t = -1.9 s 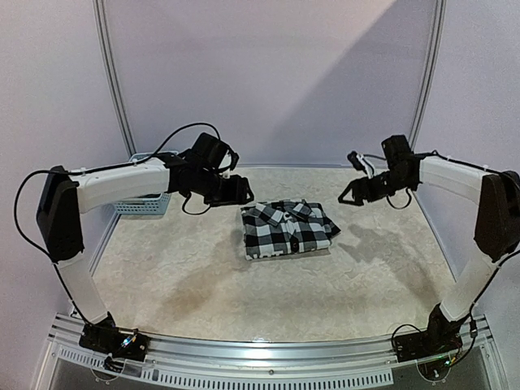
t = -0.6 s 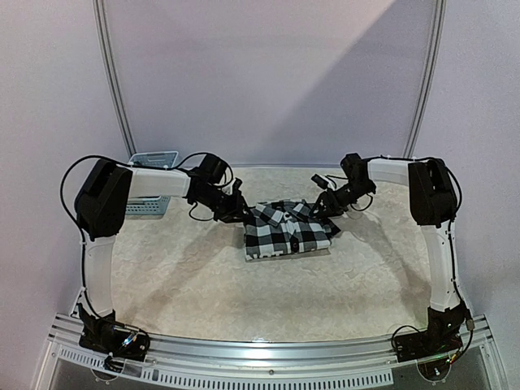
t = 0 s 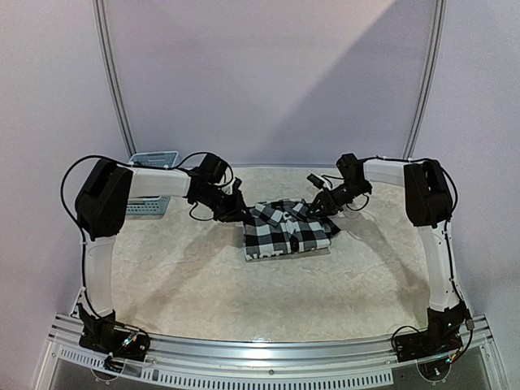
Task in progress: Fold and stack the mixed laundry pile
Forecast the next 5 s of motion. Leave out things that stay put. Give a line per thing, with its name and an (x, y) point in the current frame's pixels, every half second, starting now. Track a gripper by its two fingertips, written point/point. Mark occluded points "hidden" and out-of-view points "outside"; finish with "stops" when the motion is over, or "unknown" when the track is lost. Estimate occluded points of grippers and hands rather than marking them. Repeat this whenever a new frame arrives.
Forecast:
black and white plaid shirt: (288, 229) (290, 219) (291, 212) (290, 214) (289, 214) (308, 205) (348, 192) (369, 188) (379, 186) stops
robot's left gripper: (248, 218)/(251, 217) (252, 212)/(252, 212) (258, 207)/(258, 207) (235, 186)/(249, 179) (216, 215)/(233, 211) (212, 210)/(229, 207) (214, 210)/(231, 207) (213, 211)/(230, 208) (208, 200)/(226, 199) (151, 155)/(174, 157) (134, 164)/(149, 165)
robot's right gripper: (307, 215)/(310, 216) (310, 204)/(310, 204) (308, 202)/(310, 202) (316, 183)/(328, 183) (283, 198)/(293, 192) (291, 215)/(303, 203) (341, 198)/(354, 189) (372, 192)/(383, 182) (381, 190)/(394, 181) (385, 149)/(407, 143) (372, 182)/(387, 179)

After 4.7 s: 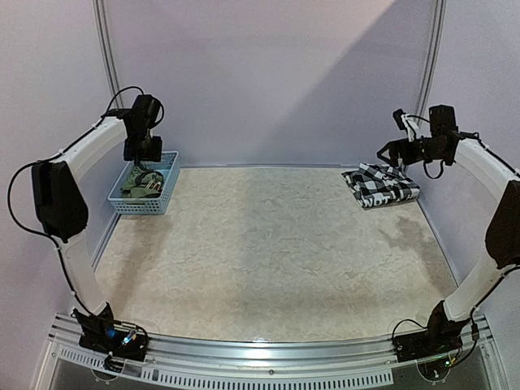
green printed tank top: (143, 184) (143, 184) (143, 184) (156, 171) (172, 153) (188, 136) (241, 192) (296, 260) stops
robot's left gripper: (136, 158)/(155, 158) (134, 172)/(146, 173) (131, 182)/(142, 182) (137, 182)/(140, 182) (133, 133)/(133, 133) (170, 49)/(171, 49) (260, 79)/(261, 79) (268, 185)/(279, 184) (237, 257)/(248, 260) (236, 266)/(249, 266) (249, 263)/(257, 263)
robot's right gripper: (379, 154)/(399, 149) (374, 184)/(387, 180) (376, 190)/(389, 185) (376, 192)/(389, 186) (376, 192)/(388, 187) (374, 191)/(385, 186) (378, 188)/(387, 182) (370, 213)/(376, 201) (339, 289)/(335, 267) (316, 302)/(310, 281) (297, 296)/(293, 277)

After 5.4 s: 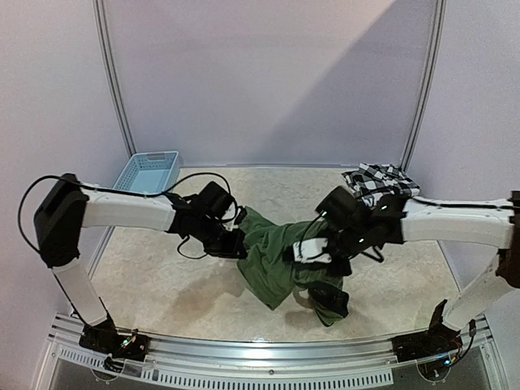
green printed tank top: (291, 258) (288, 259) (288, 272) (288, 272) (288, 272) (288, 272) (288, 272) (292, 272) (302, 270) (311, 269) (296, 239)
robot's left gripper: (245, 255)/(245, 255) (192, 204)/(192, 204) (172, 216)/(184, 217) (170, 238)/(180, 239) (171, 243)/(181, 243) (171, 246)/(181, 246) (170, 245)/(180, 245) (169, 244)/(179, 247) (172, 248)/(184, 253) (204, 265)/(209, 279) (199, 223)/(199, 223)
robot's right gripper: (311, 268)/(311, 267) (383, 257)/(383, 256) (397, 260)/(398, 240) (338, 282)/(333, 269) (322, 306)/(317, 295) (317, 312)/(311, 297) (315, 289)/(314, 285) (323, 240)/(323, 238) (333, 218)/(333, 217) (331, 219)/(331, 218) (340, 198)/(341, 196)

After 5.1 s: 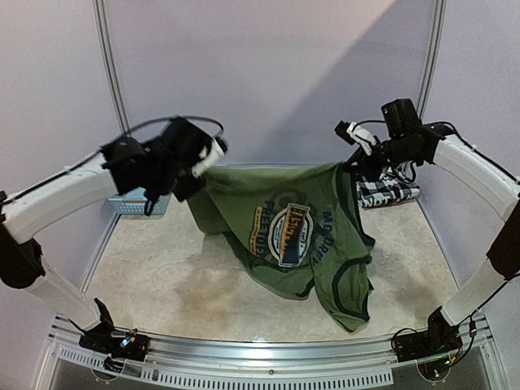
green printed tank top: (291, 230) (255, 178) (266, 206) (267, 257) (264, 262) (264, 262) (264, 262) (265, 262) (268, 262) (272, 262) (275, 262)
robot's left gripper: (190, 173)/(190, 173) (148, 114)/(148, 114) (141, 114)/(141, 114) (187, 176)/(187, 176) (175, 160)/(188, 165) (182, 234)/(194, 237) (166, 245)/(180, 247) (154, 250)/(170, 251) (156, 253)/(173, 255) (165, 253)/(181, 257) (143, 269)/(174, 271)
robot's right gripper: (344, 169)/(345, 168) (371, 122)/(371, 120) (391, 127)/(391, 125) (326, 176)/(327, 173) (326, 181)/(335, 175) (358, 217)/(361, 213) (379, 228)/(384, 224) (357, 274)/(356, 258) (375, 308)/(369, 294) (382, 298)/(380, 295) (383, 276)/(378, 254)

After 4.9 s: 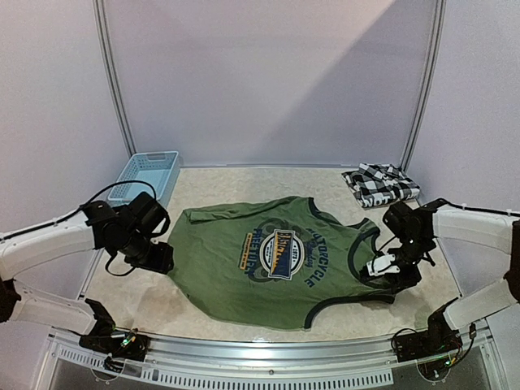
green printed tank top: (275, 262) (275, 262) (274, 261) (272, 259) (273, 251) (273, 251) (273, 254) (270, 259) stops
robot's left gripper: (156, 263)/(173, 267) (147, 273)/(179, 273) (162, 268)/(178, 268) (180, 254)/(180, 254) (205, 257)/(215, 265) (216, 282)/(224, 296) (211, 293)/(211, 293) (203, 236)/(219, 258) (189, 209)/(206, 221) (193, 203)/(211, 213) (193, 191)/(212, 200)
robot's right gripper: (394, 292)/(389, 278) (338, 312)/(325, 291) (305, 337)/(296, 325) (287, 304)/(287, 303) (288, 250)/(288, 249) (293, 250)/(293, 249) (295, 277)/(295, 277) (318, 190)/(319, 181) (306, 193)/(313, 187) (308, 199)/(316, 195) (307, 201)/(312, 199)

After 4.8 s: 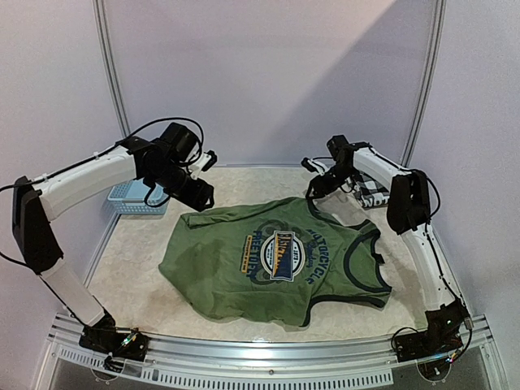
green printed tank top: (270, 260) (270, 260) (270, 259) (270, 259) (270, 259) (270, 259) (265, 240) (260, 202) (259, 175) (252, 187) (265, 263)
robot's left gripper: (194, 196)/(212, 205) (193, 190)/(211, 200) (189, 197)/(200, 207) (183, 210)/(195, 212) (191, 218)/(200, 220) (199, 217)/(200, 217) (183, 169)/(183, 169) (165, 143)/(165, 144) (135, 106)/(135, 106) (84, 88)/(85, 88) (179, 177)/(179, 177)
robot's right gripper: (307, 198)/(315, 195) (308, 200)/(309, 200) (310, 199)/(311, 199) (310, 199)/(310, 199) (309, 199)/(310, 199) (309, 199)/(310, 199) (316, 167)/(317, 167) (336, 129)/(336, 129) (374, 101)/(374, 100) (420, 81)/(420, 79) (338, 167)/(338, 166)

